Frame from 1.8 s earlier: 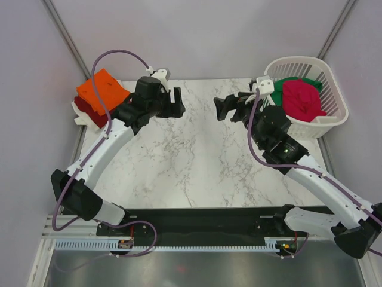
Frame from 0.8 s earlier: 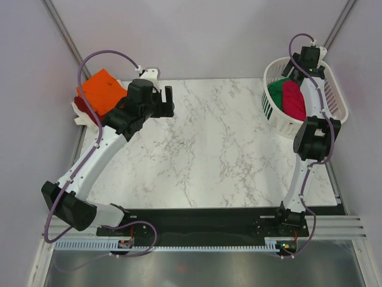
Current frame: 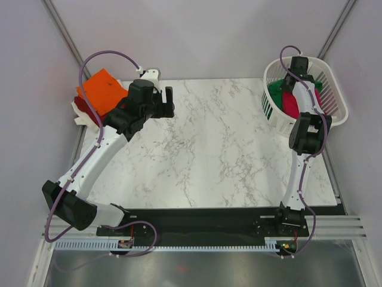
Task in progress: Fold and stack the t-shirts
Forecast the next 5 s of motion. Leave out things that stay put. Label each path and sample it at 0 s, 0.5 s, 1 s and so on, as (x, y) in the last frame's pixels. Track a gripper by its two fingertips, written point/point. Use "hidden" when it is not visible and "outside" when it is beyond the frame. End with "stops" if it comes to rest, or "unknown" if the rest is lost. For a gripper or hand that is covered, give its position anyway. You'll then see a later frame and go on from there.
crimson t-shirt: (301, 100) (290, 94) (208, 110) (174, 156) stops
robot's left gripper: (153, 105)/(173, 106) (153, 105)/(173, 106) (153, 106)/(173, 107) (137, 123)/(158, 122) (109, 146)/(130, 140) (99, 147)/(119, 137) (100, 147)/(119, 137) (100, 147)/(120, 137) (104, 146)/(123, 137) stops
robot's right gripper: (285, 90)/(285, 90) (288, 53)/(288, 53) (255, 33)/(277, 27) (214, 120)/(232, 119) (161, 159)/(176, 150) (154, 158)/(167, 150) (165, 151)/(165, 151) (193, 135)/(201, 130) (199, 168)/(217, 159) (191, 160)/(203, 154) (200, 164)/(214, 159)

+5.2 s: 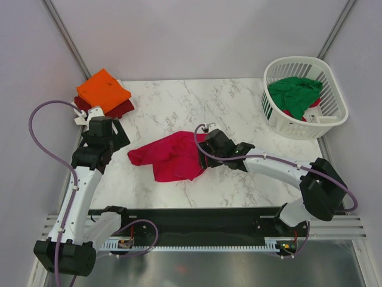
crimson t-shirt: (175, 155) (175, 155) (175, 155) (175, 155) (175, 155) (175, 155) (175, 155) (184, 148) (199, 141) (208, 154) (214, 161)
robot's left gripper: (104, 146)/(123, 137) (104, 146)/(123, 137) (104, 146)/(123, 137) (104, 146)/(123, 137) (104, 146)/(123, 137) (104, 146)/(123, 137) (104, 146)/(123, 137) (104, 146)/(123, 137) (107, 146)/(125, 138) (125, 149)/(142, 144) (122, 149)/(140, 144)
robot's right gripper: (199, 163)/(212, 160) (199, 164)/(205, 162) (203, 168)/(210, 166) (205, 166)/(205, 166) (202, 159)/(213, 157) (201, 163)/(209, 161) (203, 163)/(203, 163) (204, 145)/(204, 145) (252, 109)/(252, 109) (231, 146)/(251, 143) (203, 174)/(211, 170)

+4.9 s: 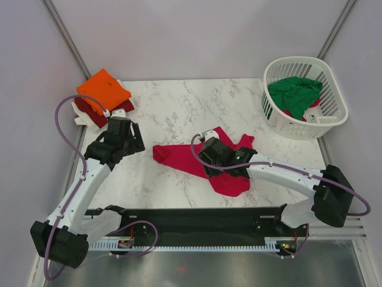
crimson t-shirt: (214, 161) (214, 161) (214, 161) (214, 166) (215, 171) (215, 173) (215, 173) (215, 173) (215, 173) (214, 172) (212, 169)
robot's left gripper: (123, 149)/(140, 144) (122, 149)/(140, 145) (122, 149)/(140, 144) (122, 149)/(140, 144) (123, 149)/(141, 145) (153, 162)/(169, 160) (187, 149)/(201, 148) (195, 150)/(201, 149) (193, 142)/(205, 142) (204, 151)/(204, 151) (200, 137)/(200, 137)
robot's right gripper: (205, 171)/(214, 167) (203, 181)/(209, 177) (208, 179)/(211, 177) (215, 177)/(215, 177) (212, 167)/(221, 163) (220, 184)/(236, 176) (223, 175)/(240, 169) (224, 173)/(242, 167) (223, 174)/(240, 168) (223, 173)/(240, 168) (208, 187)/(218, 180)

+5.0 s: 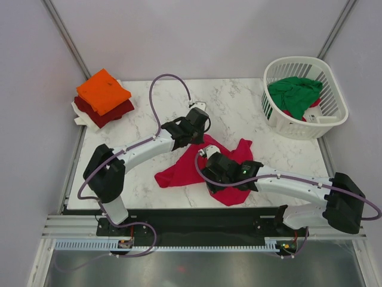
crimson t-shirt: (212, 169) (212, 169) (212, 169) (207, 165) (191, 163) (183, 142) (190, 163) (200, 147) (202, 132) stops
robot's left gripper: (200, 137)/(200, 137) (198, 142)/(198, 142) (194, 144)/(194, 144) (184, 137)/(184, 137) (153, 123)/(153, 123) (120, 99)/(120, 99) (84, 132)/(84, 132) (152, 50)/(152, 50) (139, 79)/(158, 81) (140, 129)/(158, 126) (165, 129)/(180, 125)
robot's right gripper: (208, 187)/(218, 180) (203, 190)/(215, 182) (212, 181)/(212, 181) (223, 163)/(223, 163) (230, 167)/(230, 167) (263, 119)/(263, 119) (317, 114)/(317, 114) (274, 64)/(274, 64) (247, 90)/(266, 93) (213, 108)/(232, 107) (210, 127)/(228, 125)

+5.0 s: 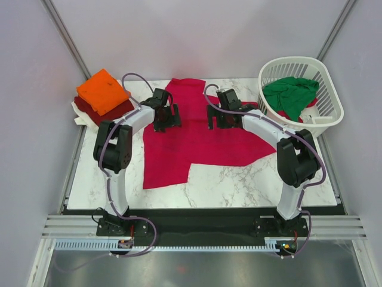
crimson t-shirt: (202, 131) (189, 137) (183, 140) (183, 140) (183, 140) (185, 138) (185, 138) (185, 138) (185, 138) (179, 136) (178, 135)
robot's left gripper: (165, 130)/(180, 126) (133, 153)/(147, 143) (140, 138)/(157, 131) (130, 140)/(148, 137) (129, 140)/(147, 137) (129, 141)/(147, 137) (142, 151)/(160, 149) (140, 162)/(158, 159) stops
robot's right gripper: (210, 127)/(228, 125) (216, 126)/(234, 125) (212, 125)/(228, 124) (221, 124)/(224, 124) (231, 119)/(231, 119) (244, 92)/(261, 92) (238, 137)/(257, 140) (239, 156)/(255, 160) (242, 155)/(242, 155) (238, 126)/(238, 126) (228, 116)/(244, 118)

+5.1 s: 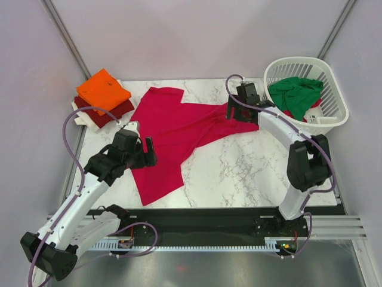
crimson t-shirt: (178, 135) (178, 135) (178, 135) (178, 135) (178, 135) (178, 135) (179, 135) (179, 135) (185, 137) (190, 140) (190, 140)
robot's left gripper: (138, 160)/(156, 158) (138, 160)/(156, 158) (138, 161)/(156, 158) (138, 161)/(157, 158) (138, 161)/(157, 159) (138, 161)/(157, 159) (138, 161)/(157, 159) (138, 161)/(157, 159) (141, 166)/(159, 162) (141, 196)/(159, 186) (139, 204)/(154, 197)
robot's right gripper: (229, 117)/(245, 119) (233, 120)/(241, 121) (230, 121)/(238, 122) (229, 122)/(237, 123) (228, 121)/(236, 121) (231, 125)/(233, 125) (234, 124)/(234, 124) (237, 113)/(237, 113) (255, 151)/(255, 151) (251, 180)/(251, 180) (254, 178)/(254, 178)

